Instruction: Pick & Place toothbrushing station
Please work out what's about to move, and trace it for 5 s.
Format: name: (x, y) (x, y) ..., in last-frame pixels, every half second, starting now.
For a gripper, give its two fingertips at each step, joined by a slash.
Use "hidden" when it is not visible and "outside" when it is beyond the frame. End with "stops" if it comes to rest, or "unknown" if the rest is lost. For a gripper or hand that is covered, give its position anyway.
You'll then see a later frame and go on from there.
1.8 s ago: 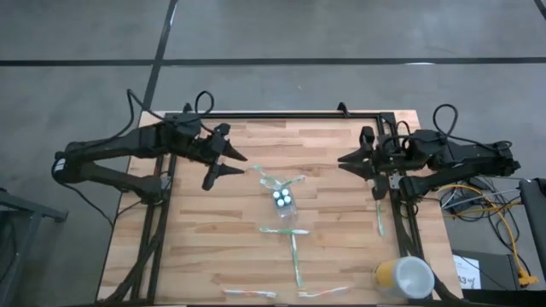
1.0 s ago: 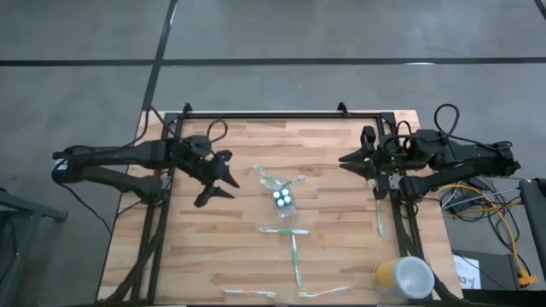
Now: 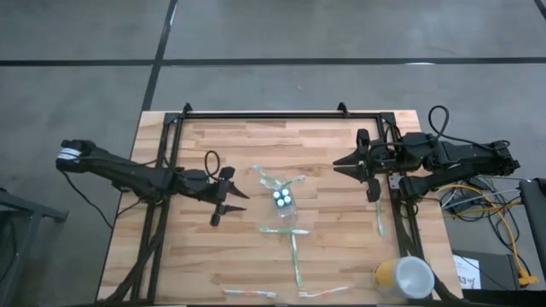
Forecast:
green and white wrapped toothbrush: (284, 231) (284, 231) (284, 231) (284, 231) (284, 231) (284, 231) (284, 231) (282, 229) (272, 221) (263, 212) (254, 203)
robot's left gripper: (249, 198)/(247, 208) (253, 212)/(250, 222) (258, 218)/(255, 227) (262, 220)/(260, 230) (264, 223)/(261, 232) (262, 225)/(259, 234) (262, 225)/(260, 232) (261, 229)/(260, 230) (261, 229)/(261, 229) (243, 217)/(243, 217) (229, 198)/(229, 198)

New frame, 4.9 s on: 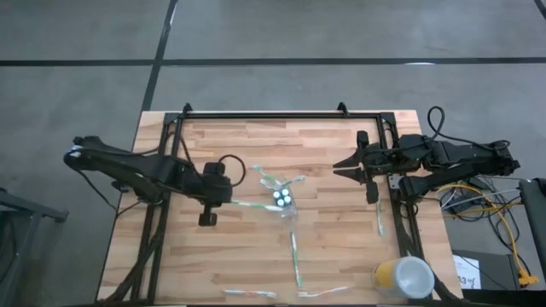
green and white wrapped toothbrush: (255, 206) (252, 194) (248, 182) (245, 179) (252, 176) (255, 172) (257, 169) (257, 165) (258, 161) (260, 157) (261, 156)
robot's left gripper: (230, 200)/(230, 200) (221, 182)/(221, 183) (227, 171)/(227, 171) (225, 168)/(225, 168) (235, 158)/(235, 158) (236, 148)/(236, 148) (242, 145)/(242, 145) (250, 145)/(250, 145) (251, 139)/(251, 139) (252, 132)/(252, 132) (253, 133)/(253, 133)

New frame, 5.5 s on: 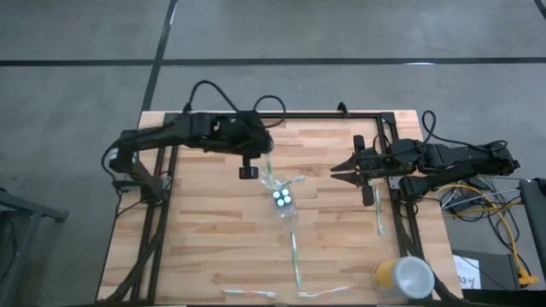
green and white wrapped toothbrush: (270, 169) (271, 174) (272, 179) (273, 181) (273, 183) (272, 184) (272, 185) (273, 184) stops
robot's left gripper: (264, 147)/(264, 147) (271, 157)/(271, 157) (266, 171)/(266, 171) (267, 178)/(267, 178) (262, 179)/(262, 180) (262, 179)/(262, 180) (262, 181)/(262, 181) (263, 180)/(262, 181) (265, 180)/(265, 181) (261, 173)/(259, 181) (263, 155)/(263, 164)

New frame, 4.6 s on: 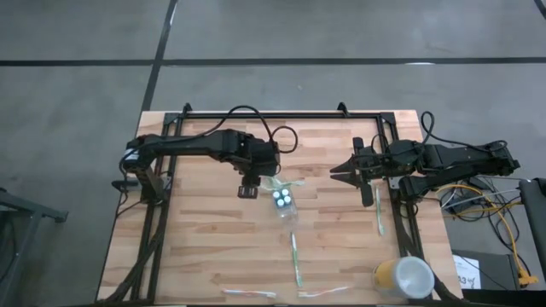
robot's left gripper: (259, 171)/(258, 179) (265, 152)/(264, 162) (273, 171)/(273, 181) (275, 187)/(273, 197) (258, 186)/(256, 197) (228, 195)/(224, 206) (219, 195)/(216, 206) (216, 198)/(213, 207) (217, 193)/(214, 203) stops

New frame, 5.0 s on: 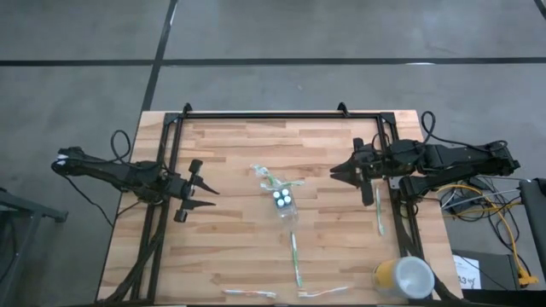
robot's right gripper: (330, 176)/(330, 172) (322, 172)/(322, 169) (307, 182)/(308, 180) (300, 195)/(301, 193) (304, 194)/(308, 190) (299, 206)/(306, 201) (298, 208)/(306, 203) (295, 213)/(303, 208) (293, 215)/(301, 210) (297, 204)/(303, 199) (314, 180)/(318, 175)

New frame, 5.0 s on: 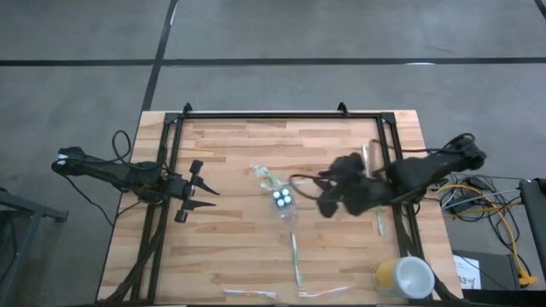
robot's left gripper: (217, 194)/(214, 204) (217, 194)/(214, 204) (218, 193)/(215, 203) (218, 193)/(215, 203) (218, 192)/(214, 200) (221, 178)/(224, 183) (232, 183)/(234, 188) (248, 196)/(249, 200) (250, 181)/(254, 183) (252, 202)/(254, 207) (265, 216)/(266, 221)
robot's right gripper: (314, 180)/(318, 175) (328, 169)/(332, 162) (324, 171)/(329, 165) (325, 170)/(329, 165) (325, 169)/(329, 164) (325, 167)/(329, 162) (325, 167)/(329, 163) (325, 167)/(328, 163) (325, 167)/(328, 163) (322, 178)/(325, 174) (322, 177)/(324, 173)

